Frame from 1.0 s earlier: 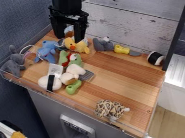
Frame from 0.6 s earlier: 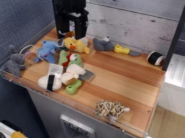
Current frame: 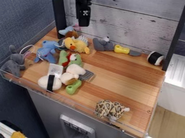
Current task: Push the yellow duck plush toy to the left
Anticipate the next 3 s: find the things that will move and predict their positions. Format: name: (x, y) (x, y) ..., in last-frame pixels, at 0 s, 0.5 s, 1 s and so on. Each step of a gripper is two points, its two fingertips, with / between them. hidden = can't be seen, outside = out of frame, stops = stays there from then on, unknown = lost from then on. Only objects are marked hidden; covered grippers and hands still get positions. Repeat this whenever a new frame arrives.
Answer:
yellow duck plush: (77, 46) (77, 46) (76, 46) (75, 46) (71, 48) stops
light blue and brown plush: (70, 32) (70, 32) (69, 32) (67, 33) (64, 33) stops
teal toy brush: (73, 42) (73, 42) (72, 42) (70, 41) (65, 42) (65, 42) (64, 44)
blue-handled toy spoon: (55, 44) (55, 44) (54, 44) (53, 43) (48, 42) (48, 42) (46, 42)
black robot gripper: (79, 18)/(84, 26) (86, 21)/(80, 29) (82, 33)/(81, 42) (77, 38)/(82, 48) (76, 42)/(75, 52) (76, 41)/(75, 50) (75, 41)/(78, 50)

